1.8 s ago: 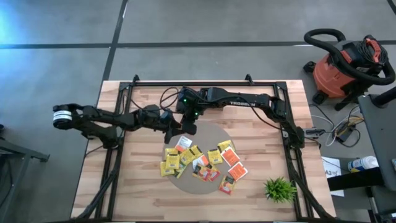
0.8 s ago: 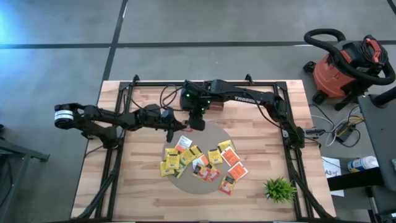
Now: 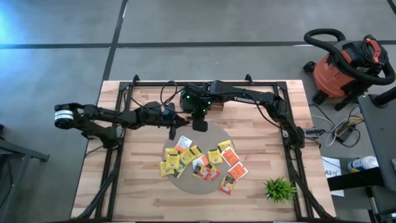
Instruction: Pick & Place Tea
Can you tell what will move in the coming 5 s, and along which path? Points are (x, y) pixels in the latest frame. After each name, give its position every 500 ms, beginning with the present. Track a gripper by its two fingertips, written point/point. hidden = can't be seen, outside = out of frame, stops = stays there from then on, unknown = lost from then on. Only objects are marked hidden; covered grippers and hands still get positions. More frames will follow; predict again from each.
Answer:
red and yellow tea packet: (191, 120) (191, 116) (197, 103) (200, 98) (200, 98) (201, 97) hidden (201, 97) stops
white and orange tea packet: (183, 144) (183, 144) (183, 144) (183, 144) (183, 144) (183, 144) (183, 144) (183, 144) (184, 145) (188, 144) (194, 129)
robot's left gripper: (189, 122)/(189, 122) (188, 116)/(190, 120) (185, 117)/(187, 121) (183, 114)/(186, 118) (184, 115)/(186, 120) (182, 120)/(183, 124) (177, 137)/(178, 142) (178, 136)/(180, 140) (183, 140)/(185, 144) (189, 138)/(189, 138) (194, 120)/(194, 120)
robot's right gripper: (192, 120)/(192, 119) (195, 112)/(195, 112) (204, 96)/(204, 96) (203, 99)/(203, 99) (202, 98)/(202, 98) (203, 88)/(203, 84) (202, 103)/(203, 99) (206, 126)/(207, 122) (214, 136)/(216, 132) (210, 132)/(212, 129) (203, 125)/(204, 120)

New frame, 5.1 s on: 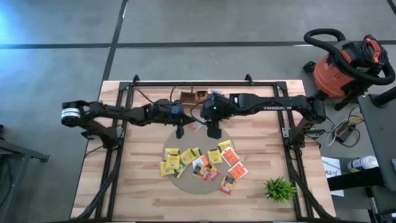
white and orange tea packet: (195, 126) (199, 122) (205, 121) hidden hidden hidden (217, 95) (215, 94) hidden hidden hidden
robot's left gripper: (195, 120)/(195, 120) (200, 116)/(200, 116) (201, 116)/(201, 116) (201, 116)/(201, 116) (193, 121)/(194, 122) (180, 111)/(180, 112) (174, 108)/(174, 109) (175, 107)/(175, 107) (175, 107)/(175, 107) (181, 104)/(181, 105) (190, 110)/(190, 111)
robot's right gripper: (202, 124)/(202, 118) (204, 120)/(204, 113) (205, 115)/(205, 115) (207, 113)/(207, 113) (216, 102)/(216, 102) (222, 92)/(222, 92) (219, 93)/(219, 93) (217, 97)/(217, 97) (218, 98)/(218, 98) (214, 107)/(214, 107) (203, 114)/(203, 114)

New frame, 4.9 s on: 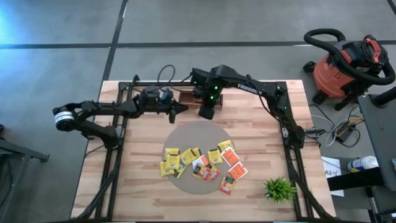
robot's left gripper: (188, 107)/(188, 108) (195, 116)/(195, 117) (195, 116)/(195, 117) (192, 114)/(193, 115) (192, 112)/(192, 113) (190, 110)/(191, 111) (189, 111)/(189, 112) (185, 112)/(186, 113) (186, 115)/(186, 116) (188, 121)/(189, 122) (188, 138)/(189, 139)
robot's right gripper: (205, 112)/(205, 112) (201, 115)/(201, 115) (205, 105)/(205, 105) (212, 94)/(212, 94) (212, 96)/(212, 96) (214, 97)/(214, 97) (214, 91)/(214, 88) (218, 94)/(219, 90) (222, 120)/(224, 118) (242, 144)/(244, 142) (234, 148)/(235, 146)

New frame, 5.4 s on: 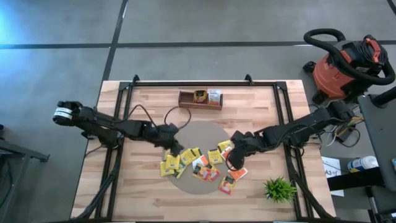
yellow tea packet: (187, 157) (187, 157) (187, 157) (187, 157) (187, 157) (189, 157) (190, 152) (191, 147) (192, 142) (209, 113) (206, 110)
round grey mat: (199, 157) (199, 157) (199, 157) (199, 157) (199, 157) (200, 156) (202, 155) (203, 154) stops
robot's left gripper: (183, 148)/(183, 149) (170, 152)/(170, 153) (180, 148)/(181, 151) (182, 158)/(183, 161) (184, 159)/(185, 162) (186, 158)/(187, 161) (189, 154)/(190, 156) (190, 153)/(192, 155) (192, 148)/(193, 150) (185, 116)/(186, 117) (189, 109)/(188, 109)
robot's right gripper: (230, 154)/(232, 152) (211, 149)/(213, 147) (200, 155)/(203, 153) (193, 158)/(196, 154) (196, 156)/(198, 152) (195, 154)/(198, 150) (196, 154)/(198, 151) (193, 153)/(194, 152) (197, 142)/(197, 142) (211, 113)/(211, 113) (211, 111)/(211, 110)

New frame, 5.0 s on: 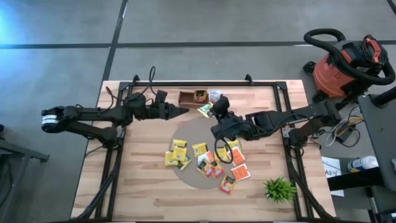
yellow tea packet: (206, 110) (209, 113) (207, 109) (199, 99) (195, 93) (195, 93) (194, 94) (194, 96) (195, 98) (194, 101) (194, 104)
robot's left gripper: (189, 109)/(188, 109) (188, 101)/(188, 101) (190, 109)/(190, 112) (187, 108)/(189, 113) (189, 103)/(191, 106) (187, 98)/(190, 102) (187, 95)/(190, 99) (188, 96)/(190, 98) (189, 97)/(190, 98) (187, 97)/(187, 98) (191, 106)/(191, 106)
robot's right gripper: (211, 111)/(211, 110) (211, 115)/(211, 115) (208, 112)/(208, 112) (199, 94)/(199, 94) (195, 93)/(195, 93) (195, 94)/(195, 94) (194, 96)/(194, 96) (193, 98)/(193, 98) (194, 99)/(194, 99) (197, 98)/(199, 98) (210, 95)/(212, 92)

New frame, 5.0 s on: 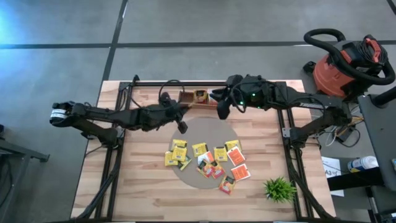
yellow tea packet: (194, 104) (200, 108) (197, 103) (194, 97) (190, 91) (186, 88) (184, 91) (186, 93) (188, 94) stops
robot's left gripper: (191, 106)/(191, 106) (197, 111)/(198, 111) (196, 107)/(197, 107) (193, 103)/(193, 103) (187, 92)/(187, 92) (183, 89)/(183, 90) (181, 94)/(181, 95) (182, 97)/(182, 98) (187, 97)/(187, 98) (188, 97)/(188, 98) (188, 94)/(188, 95)
robot's right gripper: (210, 95)/(212, 92) (221, 96)/(223, 94) (222, 104)/(223, 101) (224, 89)/(225, 86) (206, 93)/(208, 90) (200, 81)/(201, 79) (198, 82)/(198, 79) (191, 89)/(192, 82) (190, 94)/(190, 87) (192, 94)/(193, 89) (193, 93)/(193, 93)

